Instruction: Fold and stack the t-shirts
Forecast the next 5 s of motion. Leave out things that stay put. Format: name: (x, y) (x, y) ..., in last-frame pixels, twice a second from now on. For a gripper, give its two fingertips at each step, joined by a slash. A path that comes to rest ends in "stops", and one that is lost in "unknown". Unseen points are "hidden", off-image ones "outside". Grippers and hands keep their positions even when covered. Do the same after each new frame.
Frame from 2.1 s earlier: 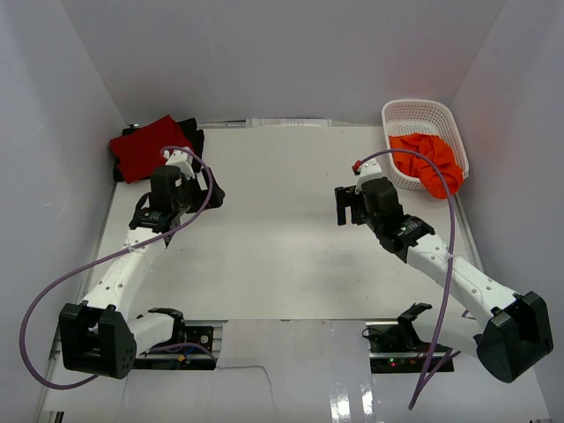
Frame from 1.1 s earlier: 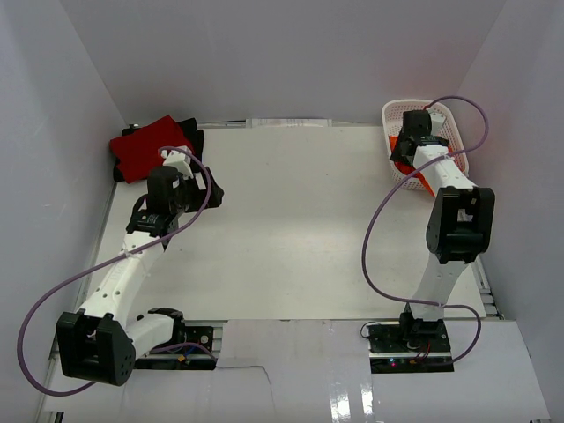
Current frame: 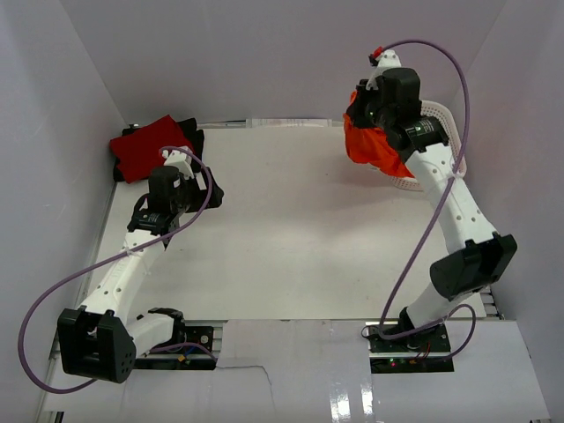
orange t-shirt: (379, 143) (319, 182) (323, 211) (327, 233) (325, 233) (322, 234) (320, 235) (316, 233) (304, 214) (303, 215) (308, 217)
robot's left gripper: (196, 195)/(222, 192) (191, 192)/(218, 188) (190, 192)/(217, 188) (197, 193)/(224, 191) (196, 192)/(223, 188) (169, 200)/(193, 187) (164, 204)/(187, 188) (164, 204)/(186, 189) (192, 196)/(217, 188) (218, 201)/(239, 192) (237, 183)/(257, 175)
robot's right gripper: (349, 111)/(349, 111) (338, 133)/(338, 133) (342, 193)/(343, 193) (341, 191)/(370, 190) (296, 223)/(318, 215) (278, 244)/(297, 231) (276, 250)/(291, 238) (285, 230)/(285, 230) (279, 180)/(279, 180) (297, 201)/(297, 201) (340, 210)/(340, 210)

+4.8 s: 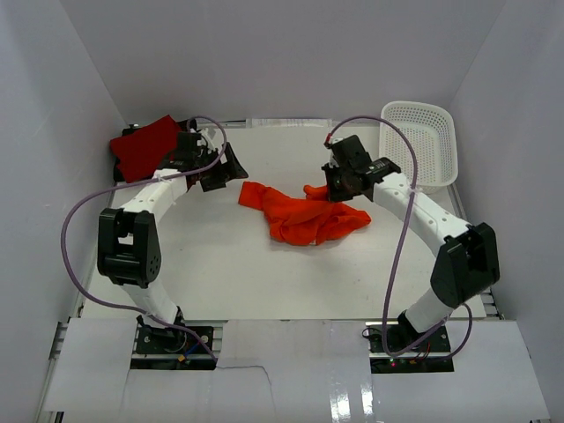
orange t-shirt: (306, 215) (312, 220) (312, 220) (312, 220) (312, 220) (314, 209) (230, 184) (202, 186) (202, 187) (204, 189) (207, 192)
robot's left gripper: (227, 184)/(247, 176) (246, 189)/(266, 181) (251, 183)/(267, 178) (252, 189)/(268, 185) (262, 187)/(262, 187) (248, 163)/(248, 163) (181, 139)/(181, 139) (181, 155)/(181, 155) (181, 169)/(181, 169) (182, 178)/(182, 178) (182, 184)/(182, 184)
robot's right gripper: (328, 199)/(328, 199) (343, 215)/(343, 215) (343, 214)/(343, 214) (343, 214)/(343, 214) (343, 214)/(344, 214) (351, 193)/(351, 193) (306, 206)/(326, 205) (277, 212)/(294, 208) (234, 192)/(248, 184) (237, 198)/(251, 190) (245, 189)/(245, 189)

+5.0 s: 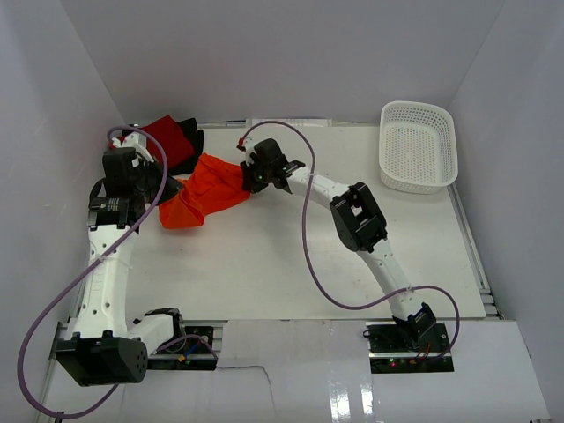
orange t-shirt: (205, 191) (226, 198) (239, 209) (235, 221) stops
robot's left gripper: (182, 184)/(182, 184) (188, 187)/(188, 187) (195, 195)/(195, 195) (181, 196)/(181, 196) stops
robot's right gripper: (244, 188)/(244, 188) (283, 189)/(283, 189) (256, 250)/(256, 250) (241, 212)/(260, 203) (249, 208)/(266, 201) (258, 202)/(275, 195) (260, 201)/(276, 195) (259, 205)/(272, 201) (258, 199)/(266, 195) (258, 202)/(265, 199) (265, 200)/(265, 200)

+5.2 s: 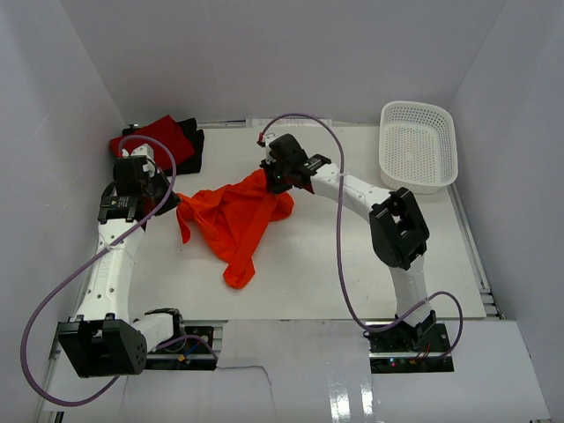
orange t-shirt: (237, 219) (250, 194) (257, 185) (263, 184) (263, 205) (266, 223) (268, 229) (265, 240) (271, 268) (278, 276) (278, 276)
robot's left gripper: (180, 199)/(180, 199) (176, 189)/(176, 189) (163, 162)/(163, 162) (126, 145)/(126, 145) (142, 145)/(142, 145) (195, 204)/(195, 204) (223, 230)/(223, 230) (302, 281)/(302, 281) (303, 265)/(320, 269) (245, 211)/(273, 210) (195, 212)/(211, 197)
robot's right gripper: (269, 189)/(269, 189) (292, 142)/(292, 142) (326, 123)/(326, 123) (414, 105)/(414, 105) (380, 129)/(380, 129) (349, 131)/(349, 131) (284, 138)/(284, 138) (219, 173)/(219, 173) (229, 178)/(238, 177) (271, 164)/(290, 158) (305, 271)/(325, 259)

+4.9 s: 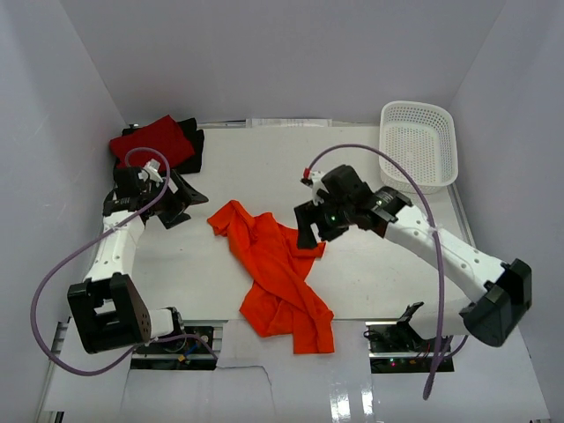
robot's left gripper: (191, 214)/(207, 199) (196, 204)/(211, 190) (192, 197)/(207, 182) (191, 197)/(207, 182) (191, 199)/(207, 184) (196, 206)/(210, 193) (222, 194)/(238, 187) (220, 188)/(237, 180) (213, 210)/(231, 202) (216, 206)/(233, 198) (222, 203)/(238, 196)
robot's right gripper: (298, 245)/(318, 234) (314, 323)/(332, 311) (318, 343)/(335, 334) (317, 341)/(333, 332) (324, 343)/(324, 343) (322, 313)/(322, 313) (338, 292)/(338, 292) (344, 286)/(344, 286) (348, 282)/(348, 282) stops

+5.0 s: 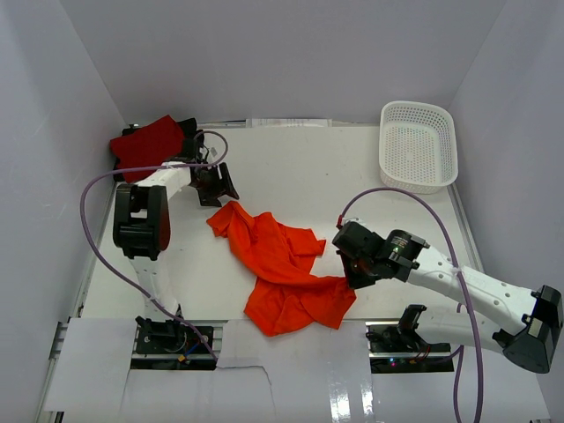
orange t-shirt: (282, 270) (283, 270) (284, 271) (286, 247) (290, 178) (273, 167) (273, 203) (256, 218) (268, 230) (284, 199) (287, 213)
robot's left gripper: (222, 204)/(238, 197) (232, 205)/(243, 201) (237, 214)/(237, 214) (223, 186)/(223, 186) (162, 147)/(162, 147) (133, 137)/(133, 137) (118, 128)/(118, 128) (146, 169)/(146, 169) (177, 192)/(177, 192) (207, 130)/(207, 130) (214, 223)/(214, 223)
robot's right gripper: (350, 284)/(350, 284) (349, 285)/(349, 285) (350, 284)/(350, 284) (350, 247)/(350, 247) (353, 128)/(353, 128) (380, 134)/(380, 134) (398, 128)/(398, 128) (343, 162)/(343, 162) (342, 173)/(342, 173) (351, 138)/(351, 138) (350, 163)/(350, 163)

